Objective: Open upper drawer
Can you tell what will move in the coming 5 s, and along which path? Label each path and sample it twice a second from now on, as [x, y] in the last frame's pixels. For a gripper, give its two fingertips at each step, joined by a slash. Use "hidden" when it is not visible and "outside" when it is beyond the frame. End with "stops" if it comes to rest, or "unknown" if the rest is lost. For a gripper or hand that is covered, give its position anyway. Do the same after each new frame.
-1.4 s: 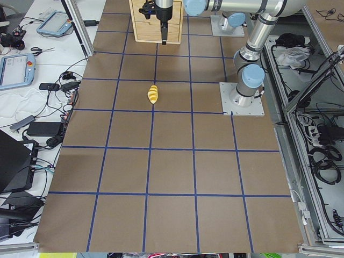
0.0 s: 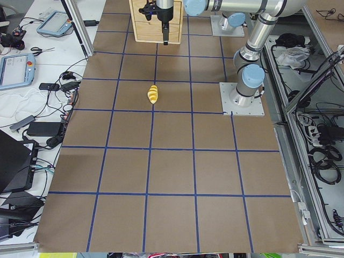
black robot gripper: [166, 45]/[166, 42] [165, 45]/[165, 43] [165, 45]/[165, 43] [163, 43]/[163, 41] [158, 35]/[159, 33] [154, 26]/[155, 24] [153, 23]/[155, 21] [154, 22]/[155, 21] [154, 23]/[156, 22] stops

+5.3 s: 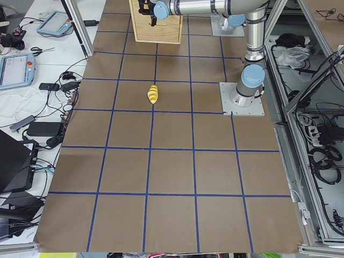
wooden drawer with black handle: [156, 4] [156, 5] [156, 6] [156, 7] [155, 9] [155, 11] [154, 13] [154, 14] stops
black robot gripper: [152, 26]/[154, 25] [151, 28]/[153, 26] [150, 29]/[151, 27] [149, 30]/[150, 29] [147, 31]/[149, 30] [146, 32]/[147, 31] [145, 34]/[147, 32] [145, 35]/[146, 33] stops

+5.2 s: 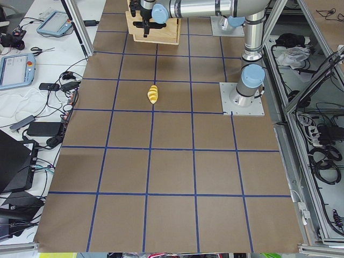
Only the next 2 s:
black robot gripper: [145, 37]/[147, 35] [146, 38]/[147, 36] [147, 39]/[148, 36] [152, 43]/[153, 41] [157, 48]/[157, 46]

